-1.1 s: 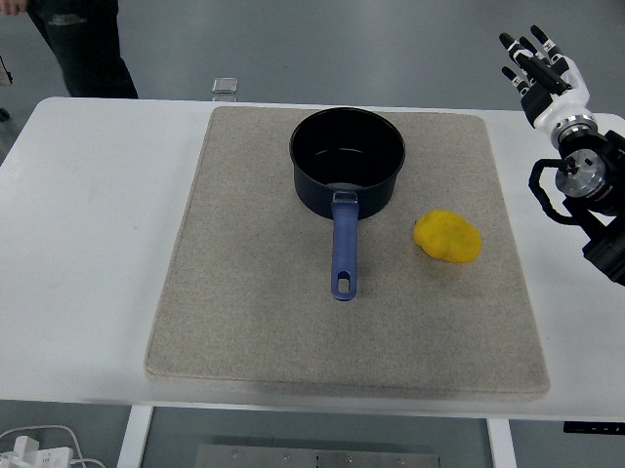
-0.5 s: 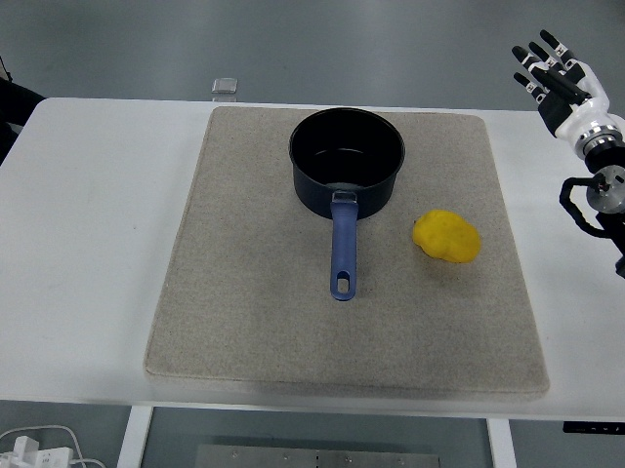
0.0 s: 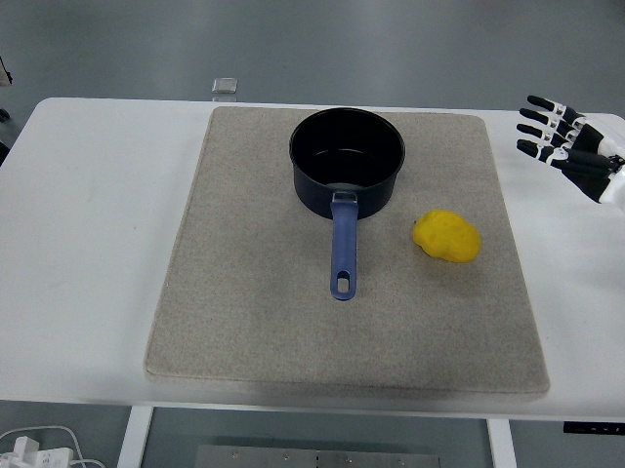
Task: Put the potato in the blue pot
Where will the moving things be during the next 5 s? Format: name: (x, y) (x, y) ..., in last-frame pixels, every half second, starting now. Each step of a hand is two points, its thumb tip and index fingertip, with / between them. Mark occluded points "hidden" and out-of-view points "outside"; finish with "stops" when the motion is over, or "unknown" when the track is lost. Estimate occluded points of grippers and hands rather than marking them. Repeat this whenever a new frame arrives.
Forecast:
yellow potato: (447, 236) (447, 236) (447, 236) (447, 236) (447, 236) (446, 236) (445, 238) (445, 236) (448, 233) (454, 217) (466, 172)
five-fingered robot hand: (519, 144)/(529, 98) (486, 213)/(480, 147) (476, 232)/(468, 161) (444, 256)/(433, 184) (434, 254)/(425, 182) (431, 260)/(422, 192) (428, 265)/(419, 202) (431, 254)/(422, 200) (434, 246)/(424, 206) (441, 230)/(430, 195) (453, 186)/(441, 149)

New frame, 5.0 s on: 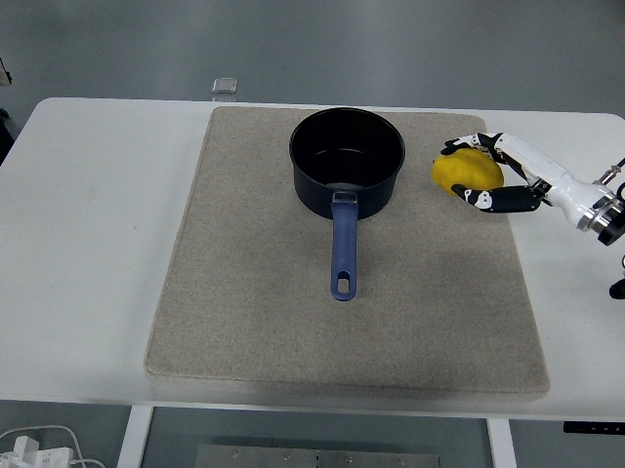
yellow potato: (467, 174) (456, 133) (383, 125) (337, 140) (343, 142) (337, 147) (325, 169) (328, 175) stops
five-fingered robot hand: (453, 188)/(441, 151) (441, 148)/(429, 111) (369, 140)/(355, 104) (323, 155)/(315, 115) (328, 156)/(318, 119) (326, 153)/(317, 113) (337, 143)/(331, 85) (369, 100)/(383, 37) (422, 37)/(460, 3) (464, 34)/(497, 15) (475, 30)/(509, 13)

